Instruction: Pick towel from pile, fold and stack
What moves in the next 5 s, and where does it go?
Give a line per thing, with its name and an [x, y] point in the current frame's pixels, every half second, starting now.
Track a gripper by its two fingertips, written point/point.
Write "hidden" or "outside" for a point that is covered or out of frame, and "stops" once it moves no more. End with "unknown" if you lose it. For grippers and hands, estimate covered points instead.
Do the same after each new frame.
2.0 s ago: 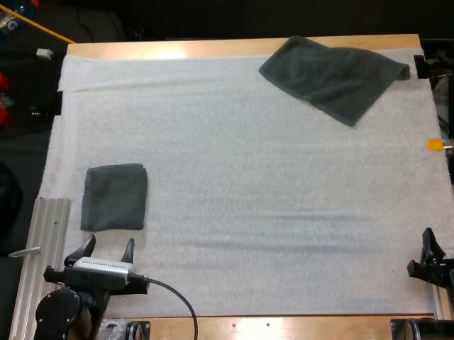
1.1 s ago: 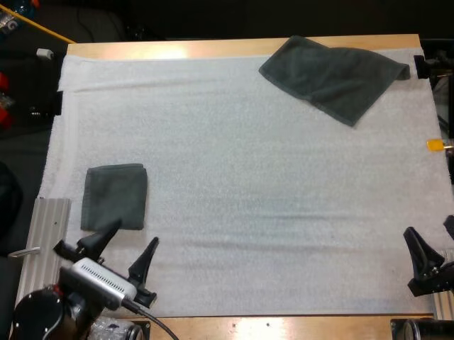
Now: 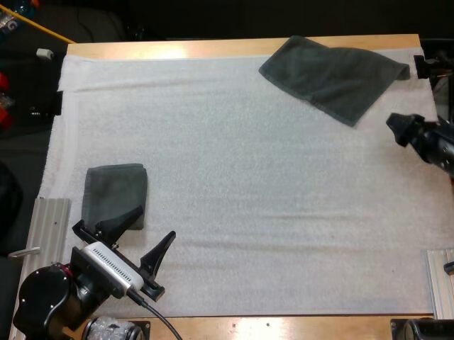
dark grey towel: [333, 76] [333, 76] [333, 76] [333, 76] [330, 82] [312, 108] [295, 134] [281, 168] [274, 191] stops
robot's left gripper: [142, 214]/[171, 235] [142, 214]/[170, 235] [142, 214]/[170, 235] [142, 214]/[170, 234] [142, 214]/[170, 234] [142, 214]/[170, 234] [145, 208]/[173, 227] [147, 206]/[175, 227] [154, 210]/[180, 234] [169, 237]/[189, 259] [184, 254]/[199, 272]
robot's right gripper: [390, 119]/[423, 121] [366, 98]/[398, 103] [345, 109]/[371, 120] [342, 102]/[364, 118] [347, 109]/[356, 117] [336, 95]/[337, 95] [294, 140]/[295, 139] [256, 227]/[256, 226] [248, 238]/[275, 217] [296, 214]/[325, 194] [328, 220]/[357, 206]

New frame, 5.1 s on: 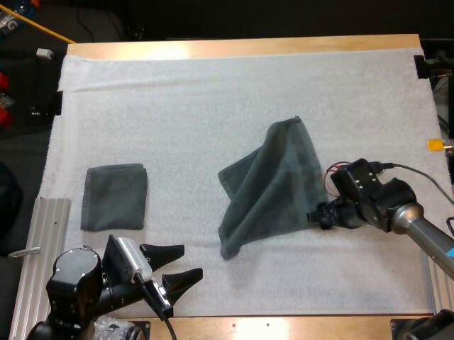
dark grey towel: [274, 191] [275, 192] [277, 194] [278, 196] [280, 199] [281, 200] [281, 200] [281, 200] [281, 200] [281, 200] [284, 208]
robot's left gripper: [184, 254]/[200, 272] [184, 255]/[199, 272] [184, 255]/[200, 272] [185, 252]/[203, 264] [217, 263]/[234, 274] [225, 256]/[248, 266] [232, 256]/[251, 264] [244, 255]/[244, 255] [225, 250]/[244, 262] [229, 255]/[245, 270] [251, 245]/[252, 246]
robot's right gripper: [324, 219]/[352, 206] [320, 218]/[341, 213] [329, 217]/[331, 217] [346, 231]/[347, 231] [353, 236]/[354, 236] stops

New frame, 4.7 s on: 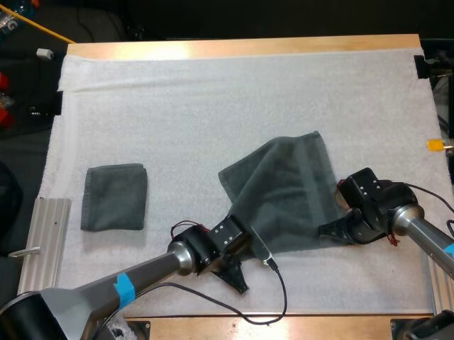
dark grey towel: [281, 200] [286, 214] [291, 227] [288, 236] [275, 236] [272, 217] [268, 197] [267, 190] stops
robot's left gripper: [236, 258]/[241, 263] [250, 243]/[251, 243] [241, 225]/[242, 225] [211, 233]/[212, 233] [222, 192]/[222, 192] [225, 157]/[225, 158] [222, 135]/[222, 135] [209, 127]/[234, 136] [195, 131]/[221, 142] [178, 158]/[206, 166] [178, 169]/[205, 177]
robot's right gripper: [352, 235]/[353, 234] [354, 231]/[354, 231] [368, 194]/[369, 194] [354, 223]/[355, 223] [332, 183]/[333, 183] [333, 149]/[333, 149] [325, 131]/[326, 131] [302, 106]/[324, 112] [311, 129]/[337, 123] [288, 160]/[296, 154] [274, 159]/[274, 159]

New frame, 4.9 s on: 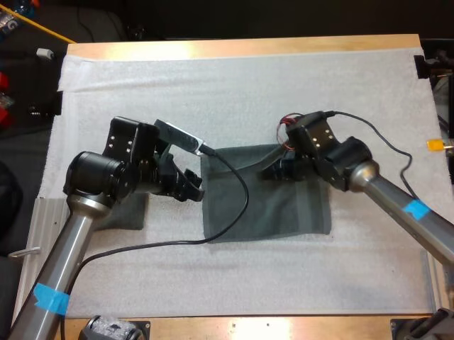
dark grey towel: [267, 191] [267, 191] [267, 191] [266, 185] [263, 179] stops
robot's left gripper: [177, 167]/[205, 175] [178, 169]/[205, 177] [178, 170]/[205, 178] [185, 172]/[211, 179] [185, 172]/[211, 180] [185, 172]/[211, 180] [180, 189]/[206, 195] [174, 204]/[201, 210] [163, 207]/[191, 216] [153, 224]/[181, 233] [154, 242]/[181, 249]
robot's right gripper: [279, 162]/[279, 162] [265, 162]/[265, 162] [260, 162]/[260, 162] [250, 150]/[250, 150] [240, 106]/[240, 106] [267, 133]/[288, 120] [313, 184]/[341, 168] [332, 225]/[361, 214] [338, 219]/[366, 220] [323, 219]/[344, 223] [318, 219]/[335, 224]

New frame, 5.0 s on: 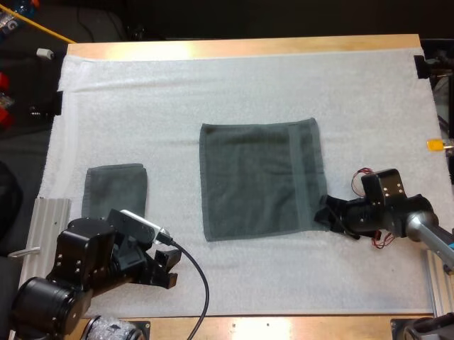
dark grey towel: [263, 179] [265, 181] [267, 183] [267, 183] [267, 183] [268, 184] [269, 186] [272, 197] [274, 208] [271, 193] [270, 190]
robot's left gripper: [154, 242]/[181, 249] [158, 235]/[185, 242] [190, 221]/[212, 224] [201, 227]/[223, 224] [209, 232]/[229, 227] [221, 236]/[241, 232] [230, 234]/[237, 232] [225, 236]/[226, 236] [233, 243]/[233, 243] [228, 209]/[229, 209] [224, 192]/[224, 192]
robot's right gripper: [318, 219]/[335, 224] [325, 223]/[330, 224] [335, 224]/[337, 224] [336, 225]/[337, 225] [336, 225]/[337, 225] [336, 225]/[337, 225] [337, 228]/[339, 228] [342, 229]/[344, 229] [343, 235]/[344, 235] [321, 190]/[322, 191] [319, 181]/[320, 181]

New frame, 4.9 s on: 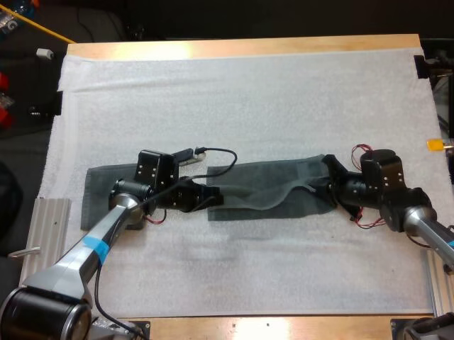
robot's left gripper: [225, 195]/[225, 195] [223, 185]/[228, 183] [221, 171]/[236, 162] [211, 173]/[229, 167] [190, 194]/[211, 193] [172, 229]/[195, 232] [169, 237]/[191, 240] [169, 236]/[191, 239] [170, 218]/[192, 222] stops
robot's right gripper: [318, 182]/[319, 183] [316, 168]/[325, 177] [312, 147]/[327, 157] [324, 165]/[346, 168] [343, 183]/[370, 179] [348, 182]/[376, 176] [339, 178]/[365, 172] [346, 172]/[370, 171] [343, 178]/[364, 179] [326, 181]/[343, 181] [318, 185]/[328, 185]

